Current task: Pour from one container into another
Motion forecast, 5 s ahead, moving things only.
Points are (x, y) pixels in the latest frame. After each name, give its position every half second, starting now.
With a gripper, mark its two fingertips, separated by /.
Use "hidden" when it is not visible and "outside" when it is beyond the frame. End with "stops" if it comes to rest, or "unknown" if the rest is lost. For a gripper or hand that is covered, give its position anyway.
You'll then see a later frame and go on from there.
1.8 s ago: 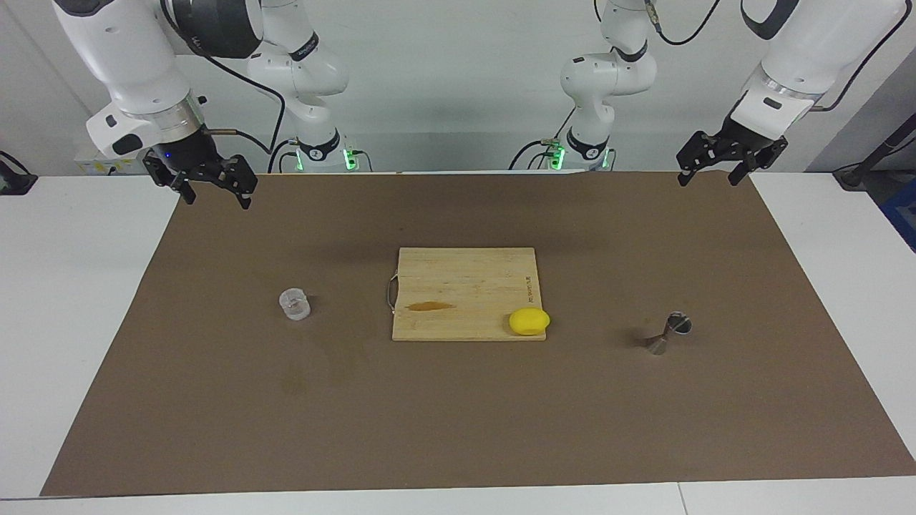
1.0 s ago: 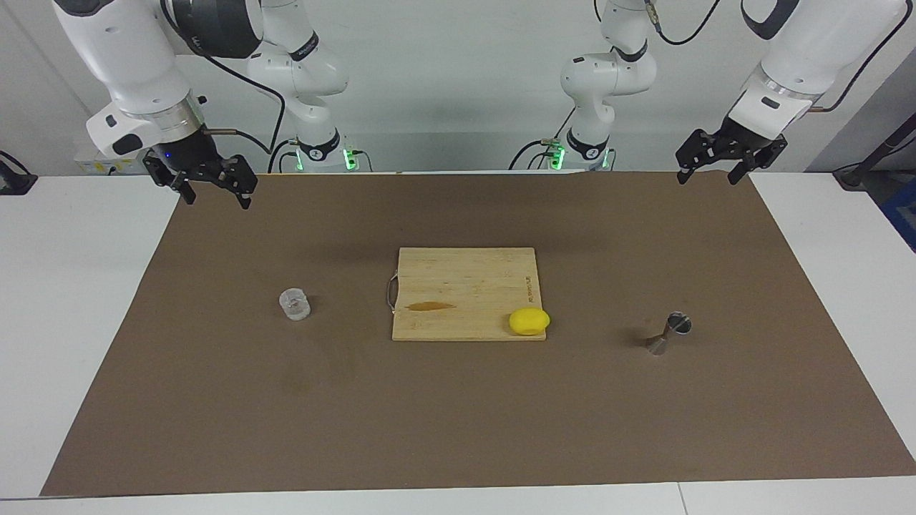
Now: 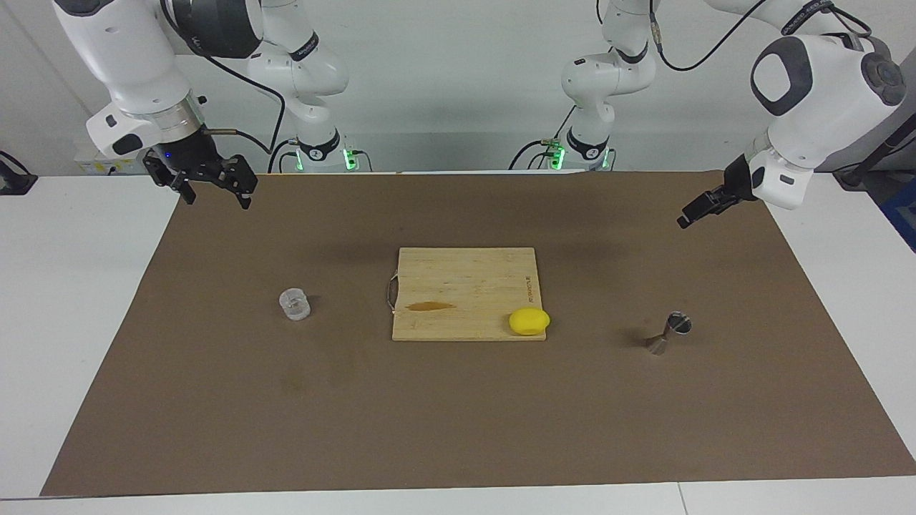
robot's left gripper: (684, 224)/(714, 210) (690, 238)/(710, 217) (703, 267)/(694, 240) (745, 276)/(703, 251) (748, 284)/(700, 265) (739, 286)/(691, 271) (729, 287)/(683, 271) (730, 294)/(684, 279) (723, 302)/(678, 287) (702, 308)/(659, 292) (698, 318)/(655, 302)

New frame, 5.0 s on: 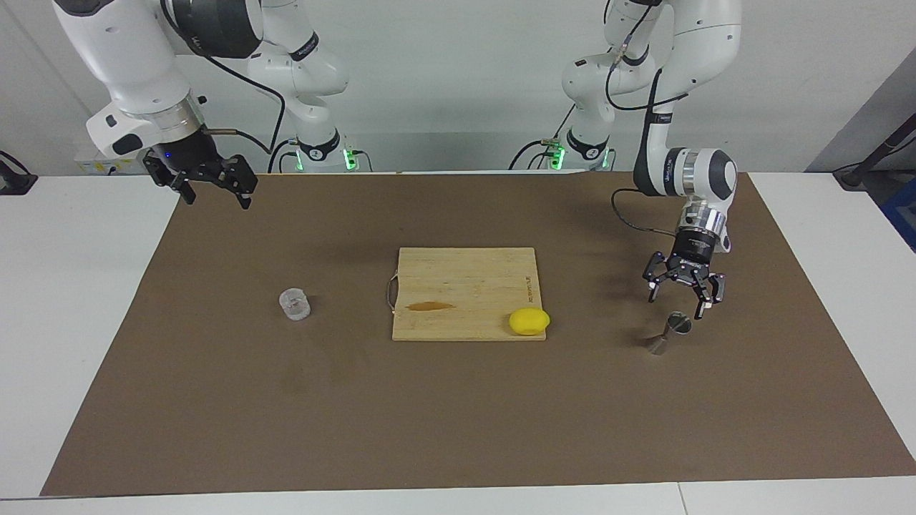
metal jigger: (668, 333) (668, 333) (668, 333) (668, 333) (668, 333) (668, 333) (670, 333) (646, 328) (602, 318) (551, 305) (473, 278)
robot's left gripper: (698, 318)/(655, 302) (698, 327)/(654, 311) (695, 329)/(656, 315) (693, 330)/(659, 317) (695, 330)/(662, 319) (698, 331)/(665, 320) (693, 332)/(667, 323) (691, 332)/(667, 324) (656, 331)/(632, 319) (573, 302)/(551, 286) (473, 269)/(459, 251)

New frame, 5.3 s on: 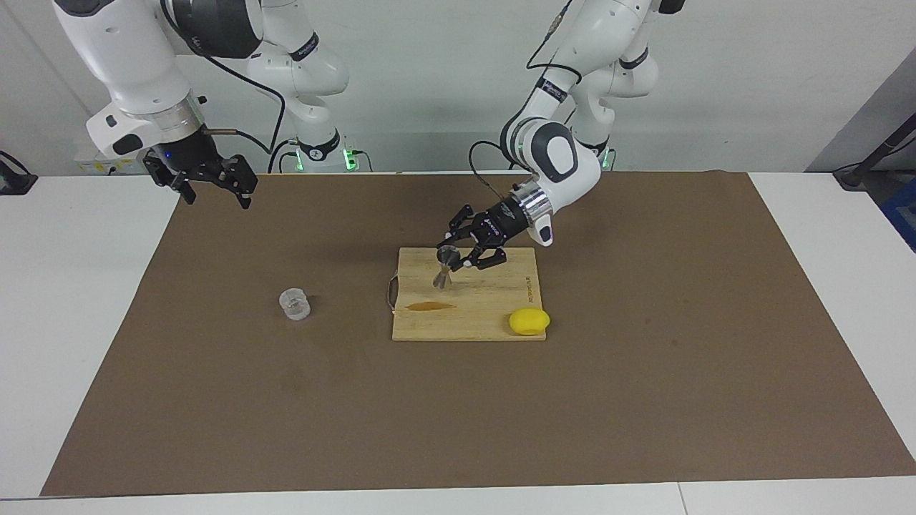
metal jigger: (445, 269) (435, 282) stops
robot's left gripper: (452, 269)/(440, 251) (442, 287)/(430, 268) (441, 288)/(429, 270) (435, 286)/(424, 268) (444, 290)/(425, 259) (440, 275)/(420, 244) (494, 284)/(475, 258) (578, 298)/(570, 279) (654, 292)/(664, 275) (683, 250)/(719, 241) (689, 204)/(734, 201)
robot's right gripper: (194, 200)/(245, 204) (185, 199)/(236, 205) (195, 197)/(242, 209) (232, 209)/(258, 234) (243, 236)/(243, 274) (259, 267)/(251, 305) (267, 286)/(261, 321) (289, 292)/(284, 326) (298, 290)/(295, 323) (301, 296)/(298, 319) (308, 296)/(307, 315)

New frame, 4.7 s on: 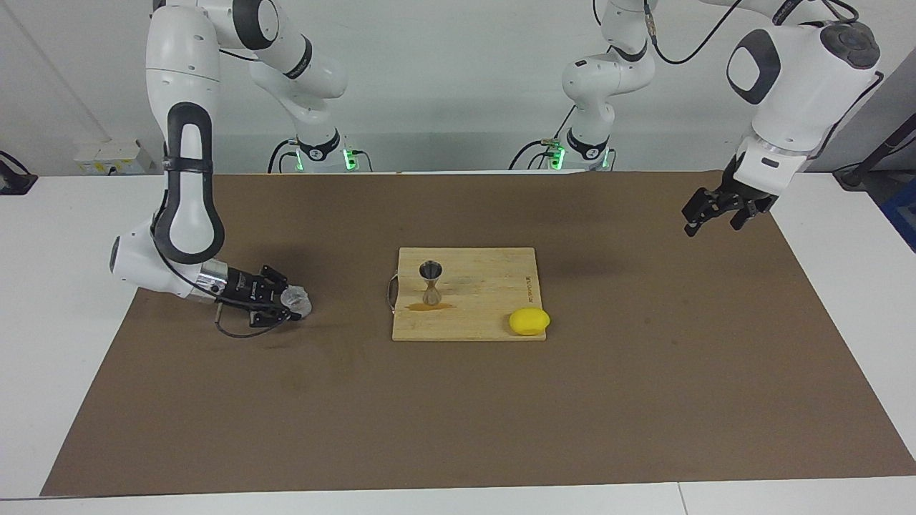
small clear cup: (296, 300) (316, 293) (342, 288) (379, 285) (404, 279) stops
robot's left gripper: (691, 231)/(733, 225) (698, 184)/(745, 181) (693, 174)/(740, 173) stops
robot's right gripper: (302, 298)/(300, 317) (315, 292)/(314, 311) (346, 287)/(344, 307) (376, 285)/(374, 306) (401, 278)/(404, 296) (399, 278)/(405, 296) (399, 278)/(408, 294) (397, 279)/(407, 295) (400, 278)/(412, 293) stops

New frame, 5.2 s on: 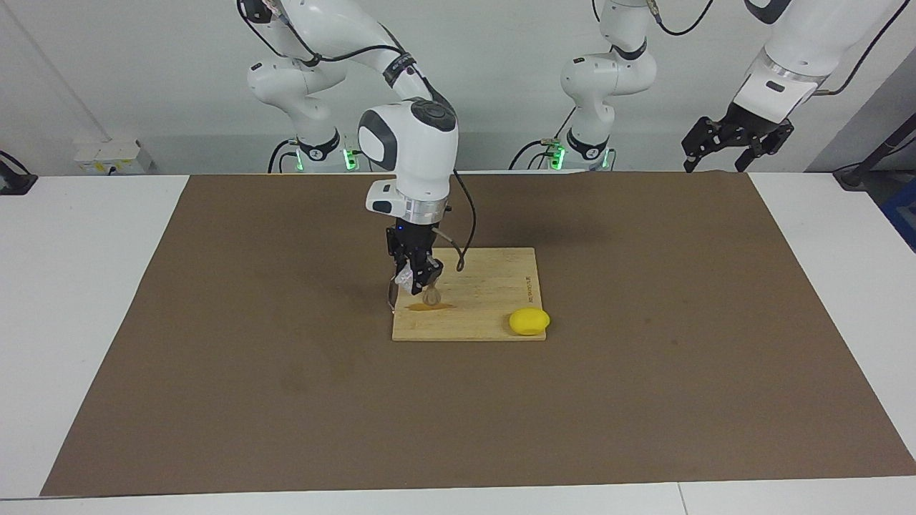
small clear cup: (409, 276) (413, 274) (415, 272) (412, 275) (409, 278) (391, 285) (357, 297) (313, 306) (283, 308) stops
robot's right gripper: (401, 278)/(415, 292) (405, 276)/(419, 290) (407, 275)/(420, 290) (406, 276)/(417, 291) (402, 278)/(411, 294) (403, 277)/(408, 295) (368, 294)/(363, 314) (312, 302)/(304, 323) (287, 307)/(281, 326) (287, 305)/(282, 323) (282, 300)/(273, 331)

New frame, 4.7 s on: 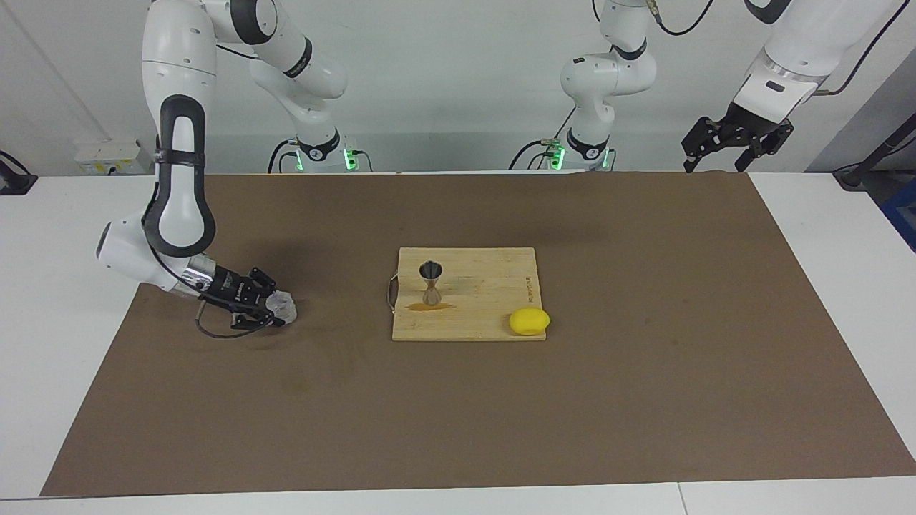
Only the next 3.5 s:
robot's right gripper: (287, 305)/(283, 323) (277, 298)/(267, 332) (250, 291)/(245, 323) (258, 281)/(282, 301) (250, 262)/(292, 269) (199, 207)/(247, 212) (170, 198)/(221, 205) (186, 192)/(237, 197)

